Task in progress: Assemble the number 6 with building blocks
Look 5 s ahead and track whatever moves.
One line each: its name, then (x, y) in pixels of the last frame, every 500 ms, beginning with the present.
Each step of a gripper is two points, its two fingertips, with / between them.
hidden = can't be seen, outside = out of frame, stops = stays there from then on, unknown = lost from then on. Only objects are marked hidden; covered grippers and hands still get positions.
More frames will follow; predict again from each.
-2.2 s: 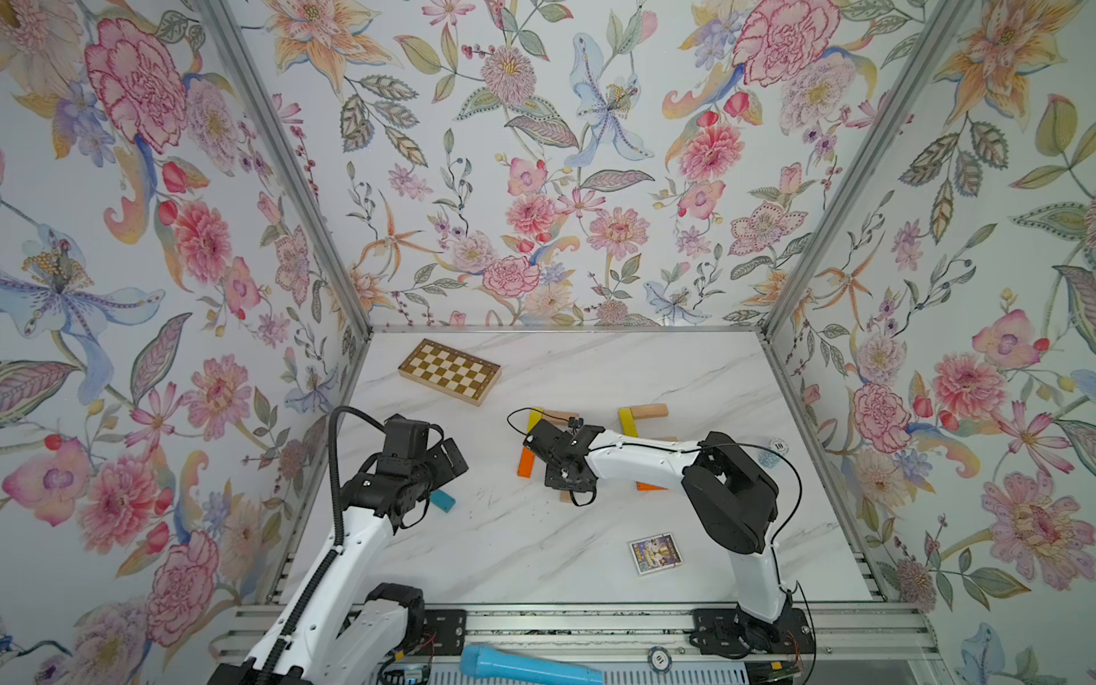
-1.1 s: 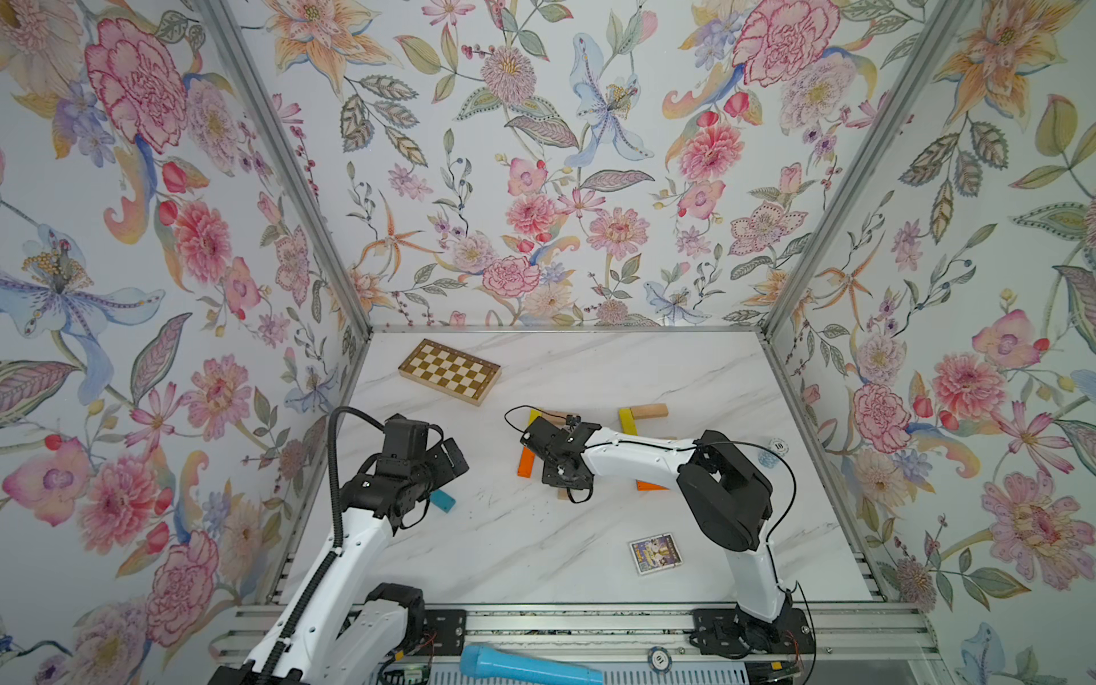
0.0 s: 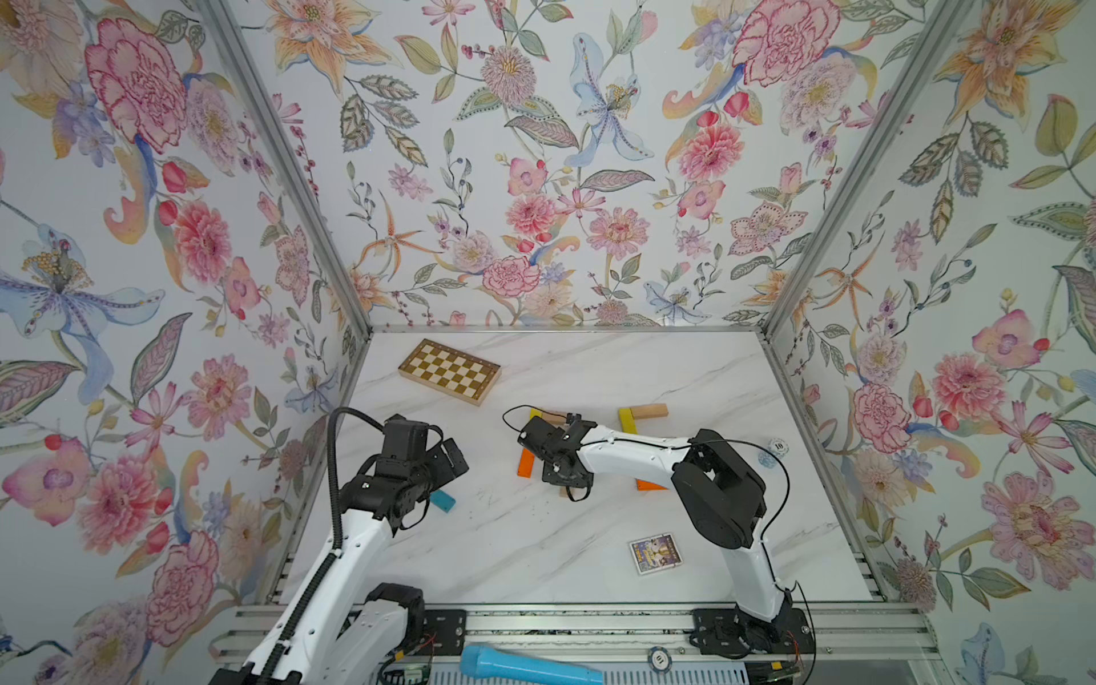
robot's left gripper: (421, 478)/(461, 455) (421, 478)/(461, 455) (424, 481)/(465, 460) (471, 472)/(484, 468) (541, 470)/(542, 470) (552, 477)/(552, 477) (557, 475)/(557, 475) (558, 476)/(559, 476) (560, 475)/(560, 475) (542, 451)/(543, 451) (499, 435)/(509, 433)
robot's right gripper: (563, 474)/(575, 475) (558, 473)/(578, 474) (570, 449)/(590, 452) (604, 486)/(615, 488) (598, 477)/(601, 478) (588, 481)/(588, 481) (582, 486)/(583, 487) (575, 484)/(575, 485) (574, 486)/(574, 486) (585, 478)/(585, 478) (579, 477)/(580, 477)

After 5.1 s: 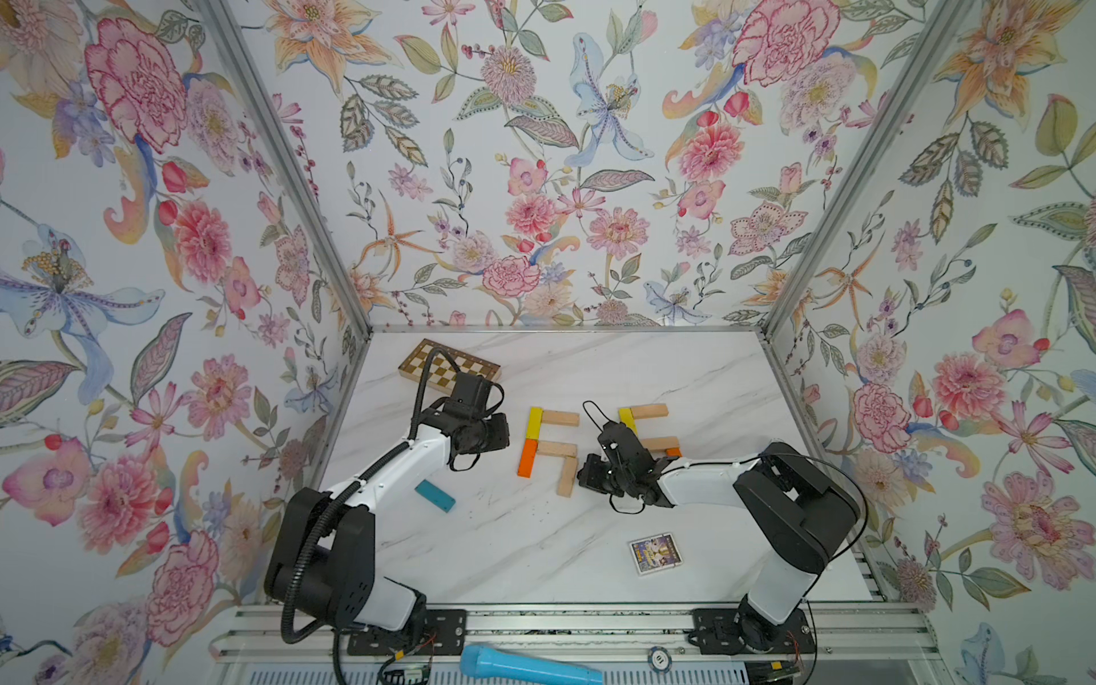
robot's right gripper: (578, 476)/(578, 476) (576, 474)/(577, 474) (578, 471)/(578, 472) (578, 469)/(579, 469) (578, 467)/(578, 467) (578, 467)/(578, 467) (582, 464)/(583, 464) (586, 457)/(586, 457) (577, 451)/(578, 451) (577, 451)/(577, 451) (590, 458)/(591, 458)

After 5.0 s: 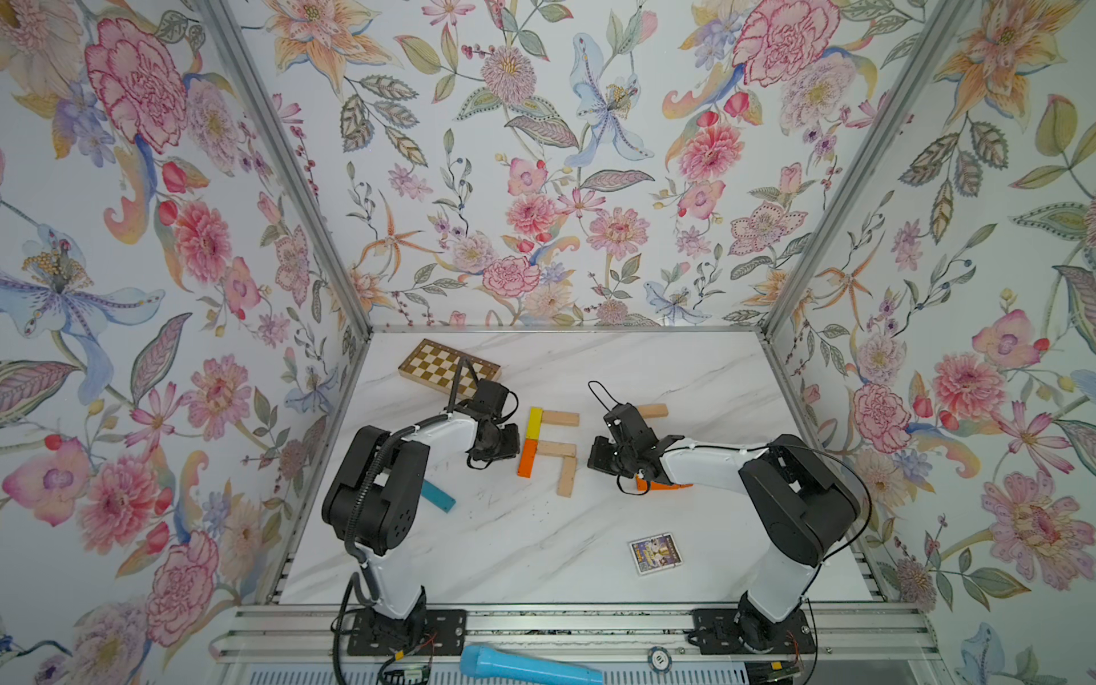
teal block: (435, 495) (435, 495) (435, 495) (435, 495) (435, 495) (435, 495) (435, 495) (436, 487) (440, 468) (457, 479) (494, 489)
robot's left gripper: (507, 452)/(516, 450) (504, 449)/(515, 447) (503, 448)/(515, 446) (499, 451)/(515, 448) (451, 450)/(486, 431) (411, 506)/(435, 476) (422, 514)/(442, 485) (427, 509)/(443, 487) (431, 481)/(441, 472) (448, 479)/(458, 470) (490, 495)/(497, 482)
robot's right gripper: (590, 458)/(591, 458) (581, 471)/(582, 471) (577, 466)/(577, 466) (576, 465)/(577, 465) (594, 449)/(603, 451) (605, 453)/(615, 454) (607, 453)/(617, 453) (613, 456)/(622, 457) (617, 456)/(627, 457) (624, 451)/(633, 452) (628, 444)/(638, 445)

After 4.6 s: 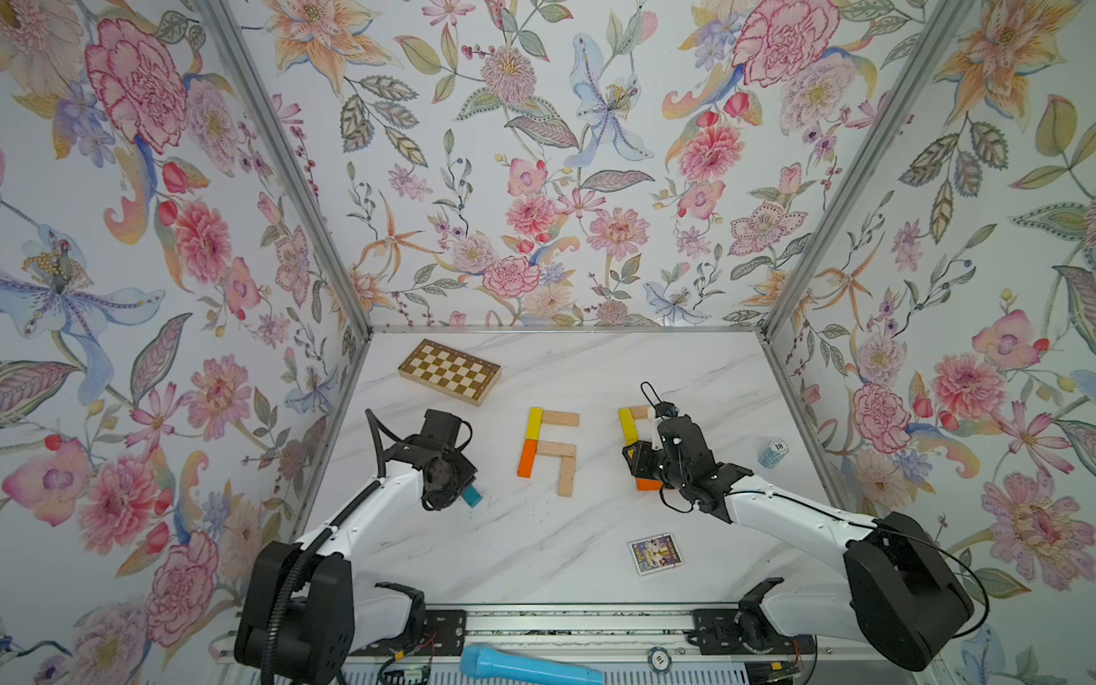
teal block: (464, 488) (502, 490) (525, 490) (532, 495) stops
robot's left gripper: (458, 490)/(468, 479) (496, 497)/(501, 484) (519, 500)/(522, 487) (526, 504)/(530, 489) (523, 495)/(531, 463) (474, 479)/(490, 466) (488, 493)/(489, 492) (497, 497)/(498, 497) (510, 486)/(511, 486) stops
robot's right gripper: (624, 450)/(633, 452) (630, 442)/(640, 443) (640, 438)/(649, 439) (651, 443)/(660, 445) (652, 445)/(662, 446) (600, 480)/(607, 478) (568, 508)/(568, 508) (556, 519)/(556, 519) (555, 515)/(555, 515) stops

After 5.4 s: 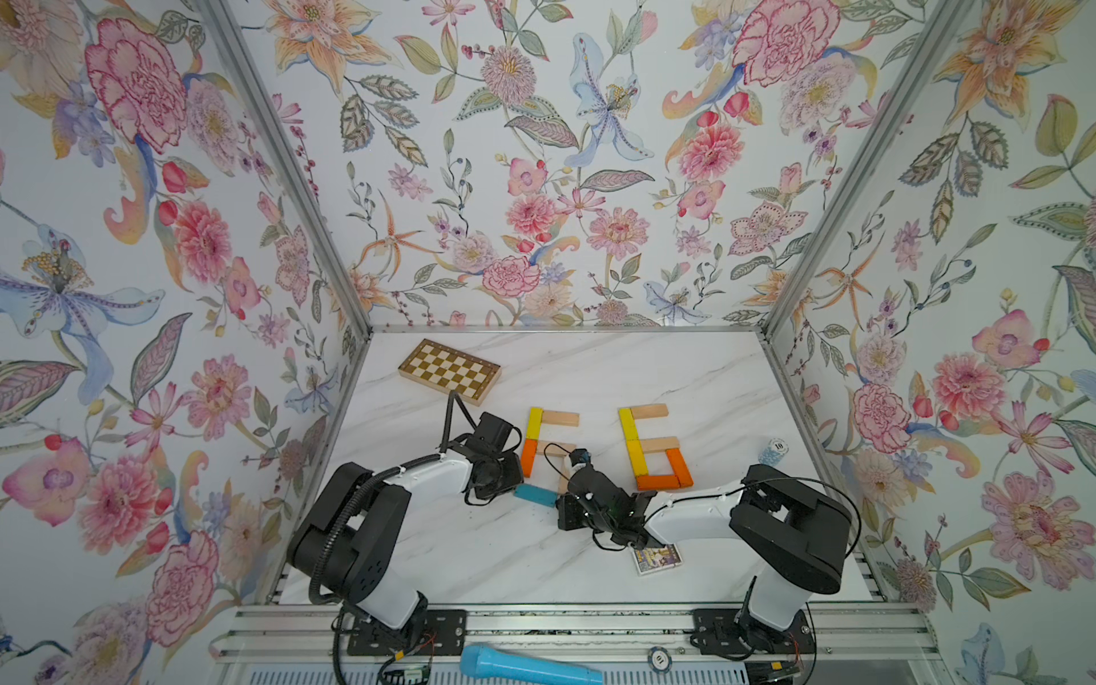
robot's right gripper: (557, 504)/(557, 504) (557, 501)/(559, 501) (555, 501)/(557, 501) (549, 518)/(552, 517) (538, 514)/(540, 513) (533, 505)/(535, 504) (530, 498)/(531, 498) (532, 499)/(533, 498) (578, 487)/(580, 487) (583, 499)/(585, 499) (572, 494)/(574, 494)

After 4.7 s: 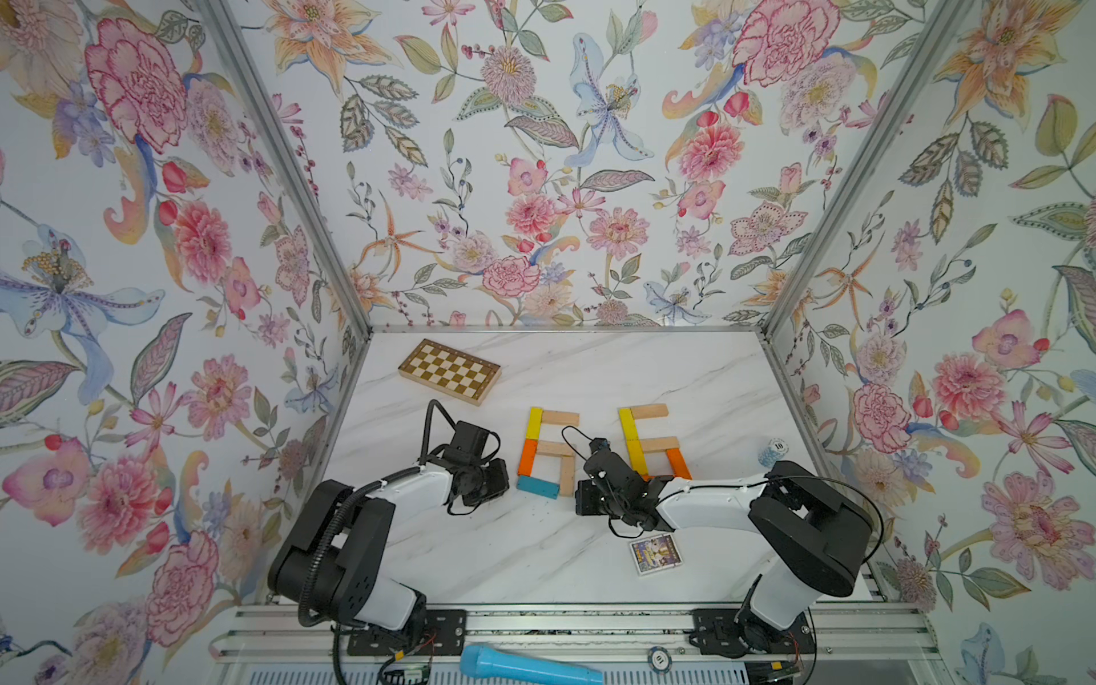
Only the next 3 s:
robot's left gripper: (506, 487)/(506, 487) (506, 486)/(507, 486) (504, 488)/(506, 487) (450, 412)/(494, 406) (385, 450)/(430, 439) (391, 427)/(434, 419) (389, 420)/(433, 412)
robot's right gripper: (576, 495)/(578, 495) (571, 494)/(572, 494) (578, 485)/(583, 485) (694, 416)/(738, 423) (733, 447)/(778, 462) (729, 431)/(773, 443) (712, 431)/(754, 438)

